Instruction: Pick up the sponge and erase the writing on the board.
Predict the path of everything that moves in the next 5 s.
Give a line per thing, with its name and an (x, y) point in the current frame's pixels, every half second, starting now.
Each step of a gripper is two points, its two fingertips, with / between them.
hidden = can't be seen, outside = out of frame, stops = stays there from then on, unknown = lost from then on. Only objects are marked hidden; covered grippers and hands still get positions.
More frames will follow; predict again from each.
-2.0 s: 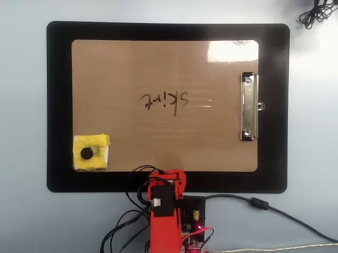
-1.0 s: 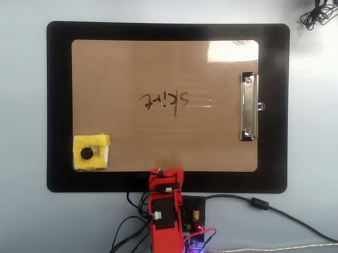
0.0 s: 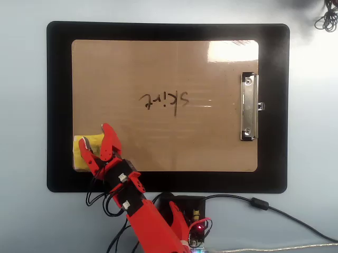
yellow sponge with black knob: (91, 152) (91, 152) (91, 152) (91, 152) (91, 152) (91, 152) (92, 153) (96, 154) (125, 137) (146, 128) (163, 123)
red robot gripper: (84, 138)/(104, 124) (80, 145)/(98, 130) (76, 152)/(92, 135) (79, 154)/(95, 137) (81, 157)/(97, 140) (75, 156)/(90, 140) (78, 154)/(89, 141) (83, 152)/(92, 142) (116, 131)/(125, 125) (139, 120)/(148, 117) (159, 112)/(167, 111)

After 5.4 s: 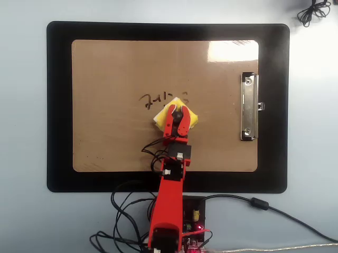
yellow sponge with black knob: (176, 119) (174, 115) (181, 112) (189, 112) (181, 116) (174, 122) (170, 116) (165, 98) (154, 96) (145, 101) (140, 99)
red robot gripper: (174, 105)/(182, 106) (173, 102)/(181, 103) (180, 99)/(188, 100) (188, 98)/(197, 100) (180, 102)/(188, 103) (172, 108)/(181, 109) (169, 101)/(177, 102) (162, 84)/(171, 85) (150, 82)/(158, 82) (141, 87)/(149, 87) (135, 85)/(144, 84)

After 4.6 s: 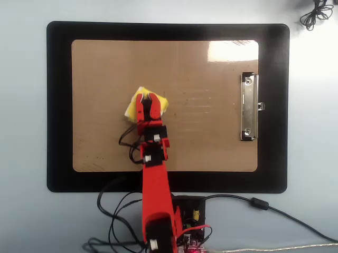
yellow sponge with black knob: (146, 108) (139, 96) (154, 98) (168, 94) (178, 107) (177, 125) (169, 130) (163, 120) (149, 108) (99, 142) (92, 150)
red robot gripper: (142, 94)/(150, 93) (134, 83)/(142, 82) (148, 84)/(157, 83) (163, 80)/(172, 80) (174, 93)/(183, 94) (175, 112)/(183, 113) (166, 117)/(174, 117) (159, 106)/(168, 106) (145, 94)/(153, 94) (91, 128)/(100, 126) (83, 137)/(92, 134)

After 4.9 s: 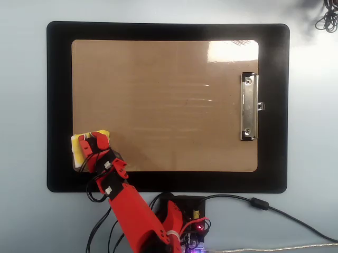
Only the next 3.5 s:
yellow sponge with black knob: (91, 149) (93, 155) stops
red robot gripper: (83, 135)/(92, 132) (83, 143)/(91, 139) (80, 145)/(87, 140) (75, 147)/(87, 135) (75, 143)/(93, 131) (101, 139)/(121, 129) (157, 161)/(168, 159) (174, 175)/(179, 175)

